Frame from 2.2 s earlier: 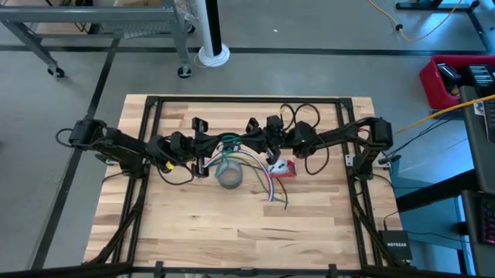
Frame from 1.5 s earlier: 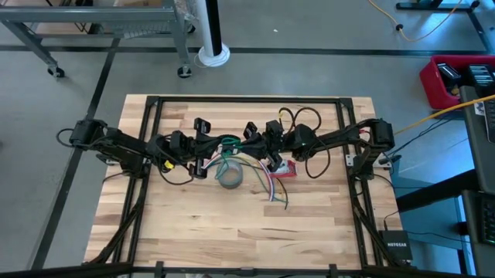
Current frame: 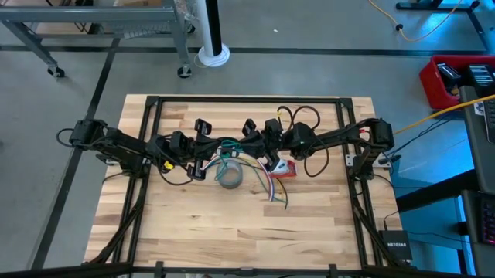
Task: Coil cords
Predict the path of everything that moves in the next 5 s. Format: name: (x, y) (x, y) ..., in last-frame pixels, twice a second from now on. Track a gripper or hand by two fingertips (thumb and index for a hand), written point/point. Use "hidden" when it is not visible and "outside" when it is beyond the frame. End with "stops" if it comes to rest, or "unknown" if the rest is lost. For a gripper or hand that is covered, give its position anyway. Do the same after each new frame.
green cord: (227, 151) (228, 152) (228, 152) (228, 152) (230, 153) (230, 154) (226, 151) (224, 152) (221, 153) (219, 151) (217, 150)
human hand: outside outside outside outside (100, 40)/(100, 49) (125, 54)/(122, 62) (194, 57)/(189, 67) (251, 43)/(246, 53) (209, 48)/(205, 54) outside outside
robot's left gripper: (220, 141)/(220, 141) (220, 141)/(220, 141) (220, 141)/(220, 141) (221, 142)/(221, 142) (223, 143)/(223, 143) (224, 142)/(224, 142) (217, 141)/(217, 141) (217, 142)/(217, 142) (215, 149)/(215, 149) (213, 147)/(213, 147) (205, 144)/(205, 144)
robot's right gripper: (236, 145)/(235, 143) (235, 143)/(234, 140) (237, 141)/(236, 138) (241, 143)/(240, 140) (242, 144)/(241, 142) (240, 147)/(238, 144) (238, 148)/(236, 146) (240, 157)/(238, 155) (233, 150)/(232, 148) (234, 149)/(233, 147) (231, 152)/(230, 150)

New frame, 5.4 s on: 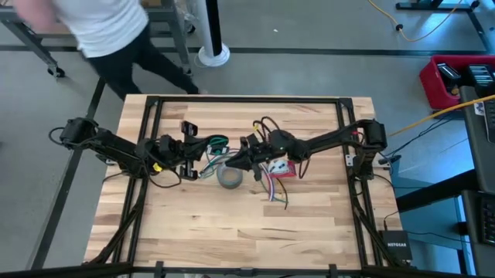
green cord: (215, 149) (216, 146) (216, 145) (215, 144) (217, 143) (223, 142) (228, 141) stops
robot's left gripper: (208, 140)/(208, 140) (208, 136)/(208, 136) (209, 136)/(209, 136) (210, 137)/(210, 137) (208, 134)/(208, 134) (213, 134)/(213, 134) (220, 132)/(220, 132) (217, 132)/(217, 132) (221, 137)/(221, 137) stops

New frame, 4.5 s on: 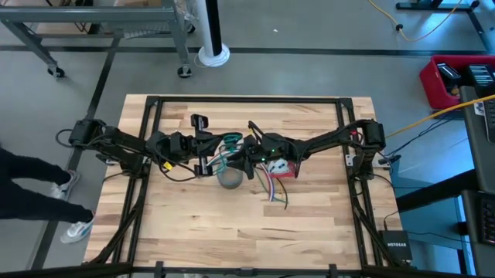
green cord: (230, 144) (230, 142) (230, 141) (230, 138) (230, 136) (230, 133) (228, 131) (226, 130) (224, 128) (223, 130) (221, 131)
robot's right gripper: (226, 164)/(227, 159) (226, 163)/(227, 160) (227, 163)/(227, 163) (234, 144)/(234, 144) (242, 128)/(242, 128) (249, 113)/(249, 113) (246, 101)/(246, 101) (250, 101)/(250, 101) (248, 97)/(248, 97) (244, 95)/(244, 95) (238, 103)/(238, 103)

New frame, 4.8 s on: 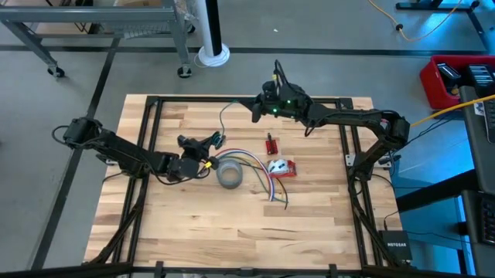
green cord: (222, 130) (220, 133) (221, 134) (222, 135) (222, 136) (220, 137) (220, 137) (218, 137) (217, 137) (218, 140) (220, 142)
robot's left gripper: (213, 138)/(213, 138) (213, 134)/(213, 134) (214, 136)/(214, 136) (214, 133)/(214, 133) (215, 140)/(215, 140) (213, 140)/(213, 140) (213, 143)/(213, 143) (210, 144)/(210, 144) (207, 140)/(207, 140) (210, 145)/(210, 145) (211, 148)/(211, 148)
robot's right gripper: (240, 99)/(240, 99) (235, 114)/(235, 114) (234, 118)/(234, 117) (238, 121)/(238, 121) (239, 109)/(239, 109) (240, 111)/(240, 111) (241, 108)/(241, 108) (240, 109)/(240, 109) (240, 111)/(240, 111) (241, 108)/(241, 107) (242, 106)/(242, 106)

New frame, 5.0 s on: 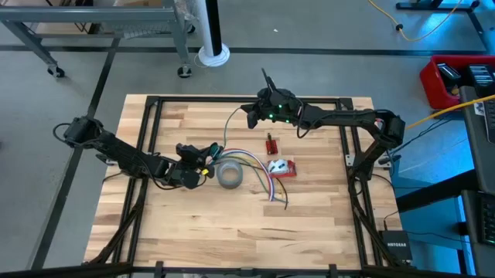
robot's left gripper: (211, 148)/(211, 148) (213, 148)/(213, 148) (215, 139)/(215, 139) (218, 137)/(218, 137) (220, 135)/(220, 135) (219, 133)/(219, 133) (221, 131)/(221, 131) (222, 133)/(222, 133) (222, 138)/(222, 138) (221, 144)/(221, 144) (220, 146)/(220, 146)
robot's right gripper: (242, 106)/(242, 106) (238, 106)/(238, 106) (233, 114)/(233, 114) (229, 132)/(229, 132) (227, 145)/(227, 145) (231, 152)/(231, 152) (233, 157)/(233, 157) (238, 145)/(238, 144) (240, 138)/(240, 138) (239, 138)/(239, 138) (232, 141)/(232, 141)

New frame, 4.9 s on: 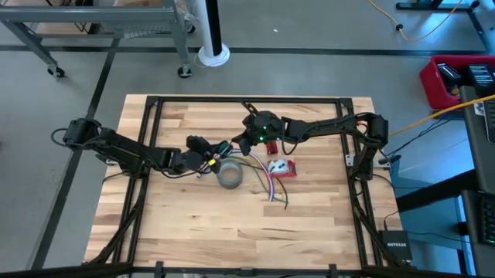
green cord: (226, 149) (225, 149) (227, 148) (229, 145) (230, 140) (231, 136) (231, 134) (232, 134) (232, 135) (232, 136) (230, 139)
robot's left gripper: (221, 146)/(221, 146) (220, 146)/(220, 146) (223, 142)/(223, 142) (225, 140)/(225, 140) (225, 137)/(225, 137) (225, 132)/(225, 132) (225, 128)/(225, 128) (224, 128)/(224, 128) (226, 131)/(226, 131) (226, 132)/(226, 132) (225, 137)/(225, 137)
robot's right gripper: (233, 140)/(233, 140) (230, 141)/(230, 141) (229, 144)/(229, 144) (228, 145)/(228, 145) (227, 143)/(227, 143) (227, 140)/(227, 140) (226, 145)/(226, 145) (231, 151)/(231, 150) (238, 148)/(239, 148) (245, 147)/(245, 147) (252, 145)/(252, 145)

